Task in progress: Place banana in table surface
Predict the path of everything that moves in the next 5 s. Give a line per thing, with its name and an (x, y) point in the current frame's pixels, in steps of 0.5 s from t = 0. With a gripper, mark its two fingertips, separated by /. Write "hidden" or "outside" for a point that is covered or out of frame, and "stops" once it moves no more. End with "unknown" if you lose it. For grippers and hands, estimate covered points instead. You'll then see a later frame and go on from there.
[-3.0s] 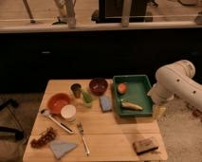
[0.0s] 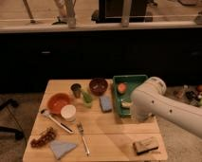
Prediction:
robot's right gripper: (137, 125)/(131, 116) (141, 124)/(133, 111) (149, 116)/(142, 95) (141, 114)/(138, 93) (139, 111)/(138, 90) (136, 108)/(136, 89) (135, 109)/(135, 90) (133, 110)/(134, 91) (131, 109)/(132, 93) (129, 111)/(131, 93) (129, 112)/(131, 95)

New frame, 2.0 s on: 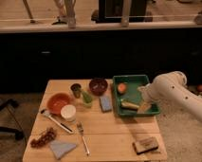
robot's right gripper: (139, 111)/(138, 90) (136, 108)/(136, 89) (135, 109)/(135, 90) (133, 110)/(134, 91) (131, 109)/(132, 93) (129, 111)/(131, 93) (129, 112)/(131, 95) (128, 114)/(130, 97) (126, 115)/(128, 98) (125, 114)/(127, 102) (125, 110)/(126, 107)

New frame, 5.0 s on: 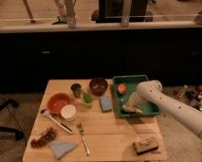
yellow banana: (132, 109) (130, 110) (127, 112) (124, 113) (122, 115) (119, 116) (117, 118) (114, 119) (112, 120) (109, 122) (106, 123)
robot's right gripper: (125, 110)/(126, 107) (125, 108)/(125, 107) (123, 108)/(123, 107) (119, 110)/(119, 109) (113, 112)/(114, 111) (108, 115)/(108, 113) (104, 119)/(104, 118) (100, 122)/(100, 120) (98, 123)/(98, 122) (97, 124)/(97, 123) (96, 124)/(96, 123)

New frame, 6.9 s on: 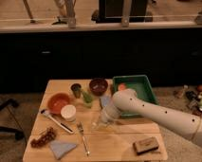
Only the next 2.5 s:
yellow banana: (104, 127) (103, 127) (103, 128) (104, 130) (102, 132) (102, 133)
robot's right gripper: (96, 127)/(96, 126) (95, 128)/(95, 127) (96, 130)/(95, 126) (98, 136)/(97, 120) (99, 138)/(98, 118) (99, 138)/(98, 118)

